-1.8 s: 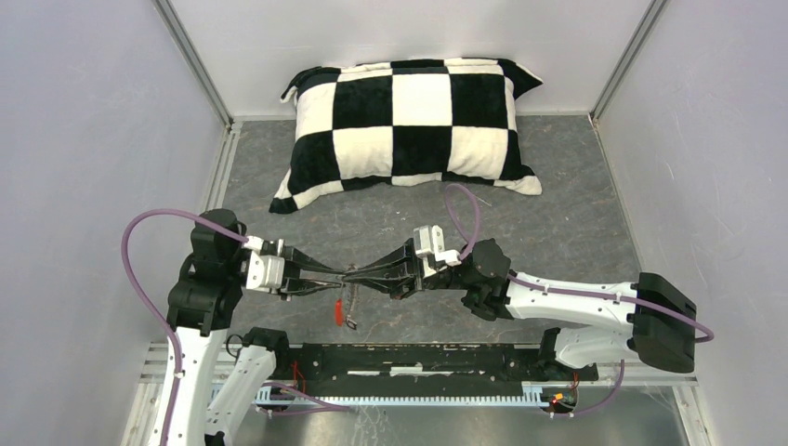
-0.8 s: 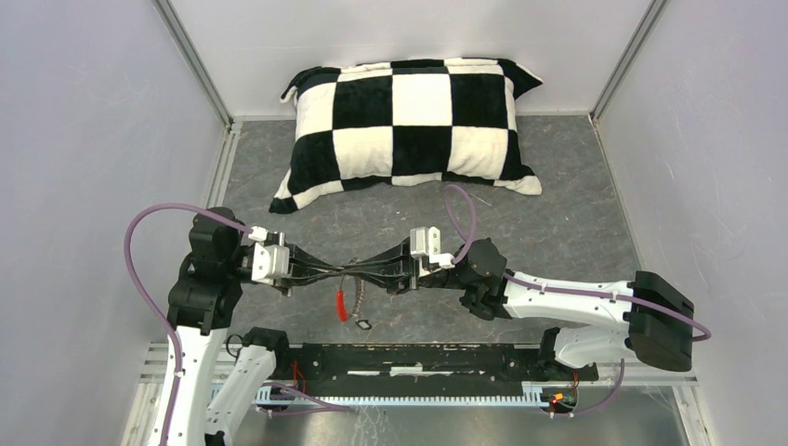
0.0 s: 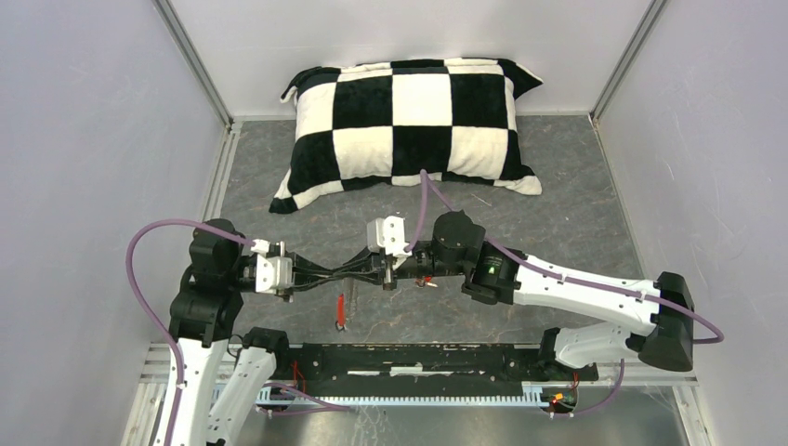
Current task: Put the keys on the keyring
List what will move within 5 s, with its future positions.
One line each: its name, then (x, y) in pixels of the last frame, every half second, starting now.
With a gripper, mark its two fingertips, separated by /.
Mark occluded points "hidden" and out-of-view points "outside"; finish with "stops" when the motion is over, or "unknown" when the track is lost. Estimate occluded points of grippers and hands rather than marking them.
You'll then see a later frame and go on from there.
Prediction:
large keyring with red handle: (346, 299) (352, 289) (359, 279) (362, 277) (363, 283) (363, 289) (353, 298) (353, 301) (351, 300) (350, 297) (350, 293)

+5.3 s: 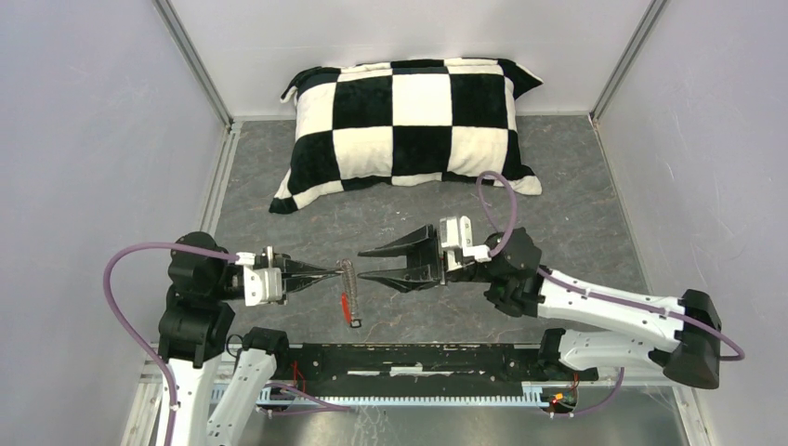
large keyring with red handle: (348, 292) (348, 284) (349, 282) (346, 279) (344, 276) (345, 278) (348, 281) (361, 292) (342, 299) stops
robot's right gripper: (358, 270)/(358, 252) (336, 267)/(335, 252) (347, 274)/(345, 257) (354, 269)/(353, 251) (337, 280)/(336, 264) (333, 270)/(333, 259) (334, 262)/(334, 262) (351, 274)/(351, 274) (341, 276)/(341, 276) (335, 280)/(335, 280) (334, 282)/(334, 282)

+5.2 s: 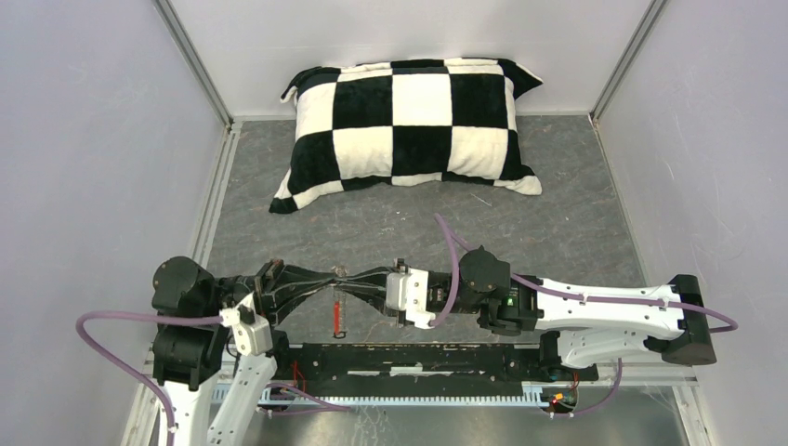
large keyring with red handle: (337, 301) (341, 288) (343, 283) (351, 290) (351, 299) (354, 299) (352, 299) (352, 300) (359, 314) (364, 326) (364, 324)
key with red tag: hidden hidden hidden (426, 280) (426, 280) (426, 280) (425, 280) (421, 280) (396, 271) (374, 271) (372, 289)
robot's left gripper: (336, 274)/(336, 274) (335, 261)/(335, 261) (337, 257)/(337, 257) (345, 269)/(345, 269) (348, 279)/(348, 279) (347, 281)/(347, 281) (347, 281)/(347, 281) (347, 282)/(347, 282) (352, 287)/(352, 287) (362, 306)/(362, 306) (364, 307)/(364, 307)
robot's right gripper: (334, 285)/(334, 281) (344, 283)/(346, 266) (346, 272)/(347, 251) (422, 282)/(428, 264) (421, 275)/(421, 263) (418, 282)/(417, 273) (417, 279)/(416, 275) (416, 278)/(416, 278) (392, 263)/(392, 263) (375, 269)/(375, 269) (373, 289)/(373, 289)

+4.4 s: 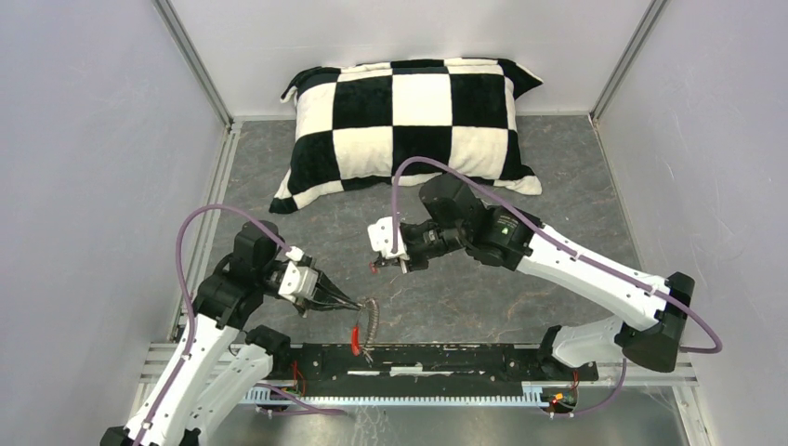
key with red tag: (374, 269) (372, 286) (369, 304) stops
robot's right gripper: (375, 264)/(375, 264) (374, 287)/(374, 287) (369, 302)/(369, 302) (369, 300)/(369, 300) (368, 290)/(368, 290) (367, 296)/(367, 296) (361, 296)/(361, 296) (363, 298)/(363, 298) (364, 301)/(364, 301) stops

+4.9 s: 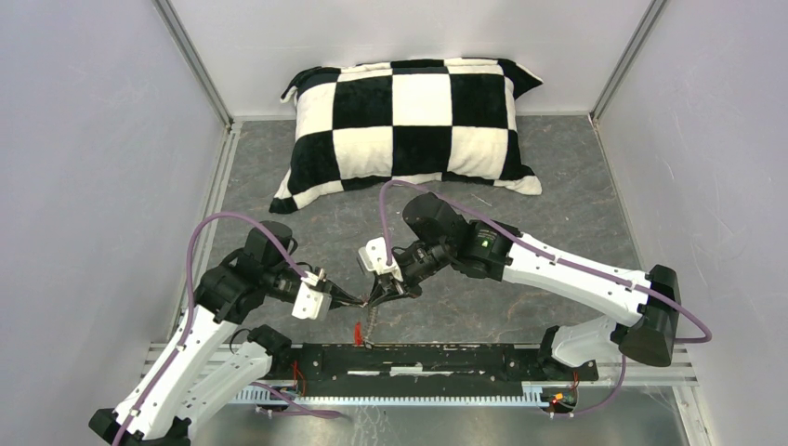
large keyring with red handle: (366, 323) (369, 323) (373, 322) (376, 308) (374, 292) (373, 305) (373, 314) (371, 318) (366, 303) (366, 284) (365, 274)
key with red tag: (368, 306) (370, 300) (372, 297) (373, 302) (375, 295) (380, 299) (378, 295) (373, 290) (391, 277) (410, 255) (408, 254)
robot's left gripper: (362, 303)/(362, 303) (363, 302)/(363, 302) (365, 298)/(365, 298) (371, 284)/(371, 284) (371, 282)/(371, 282) (368, 292)/(368, 292) (367, 297)/(367, 297) (367, 302)/(367, 302) (363, 290)/(363, 290) (360, 263)/(360, 263) (359, 250)/(359, 250)
robot's right gripper: (369, 305)/(369, 305) (370, 307)/(370, 307) (373, 306)/(373, 306) (381, 303)/(381, 303) (379, 288)/(379, 288) (384, 294)/(384, 294) (392, 284)/(392, 284) (376, 288)/(376, 288) (398, 276)/(398, 276) (413, 248)/(413, 248) (412, 246)/(412, 246)

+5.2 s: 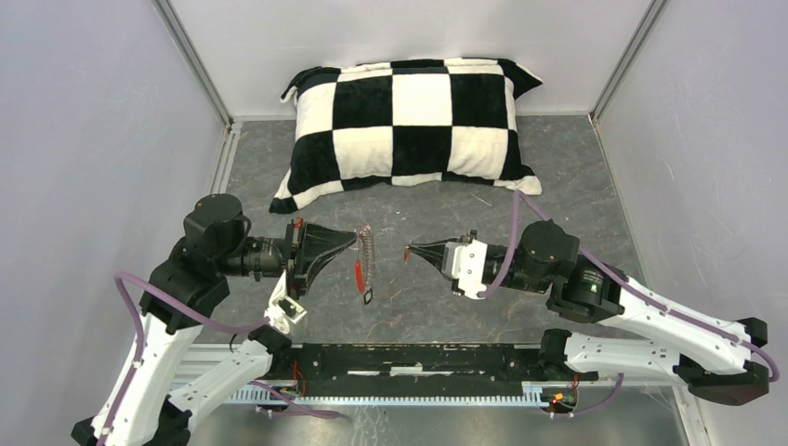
large keyring with red handle: (364, 261) (360, 260) (356, 254) (356, 254) (358, 258) (360, 260) (362, 265) (357, 291) (353, 311) stops
key with red tag: (406, 253) (397, 255) (392, 257) (392, 257) (393, 257) (397, 257) (401, 259) hidden (432, 298) stops
robot's left gripper: (357, 238)/(357, 238) (352, 233)/(352, 233) (350, 228)/(350, 228) (352, 230)/(352, 230) (352, 232)/(352, 232) (353, 232)/(353, 232) (353, 235)/(353, 235) (355, 263)/(355, 263) (350, 288)/(350, 288) (350, 296)/(350, 296) (351, 297)/(351, 297)
robot's right gripper: (408, 246)/(408, 246) (398, 249)/(398, 249) (394, 251)/(394, 251) (393, 252)/(393, 252) (395, 251)/(395, 251) (399, 249)/(399, 249) (403, 252)/(403, 252) (420, 282)/(420, 282) (434, 294)/(439, 280) (412, 238)/(422, 202) (385, 280)/(377, 250)

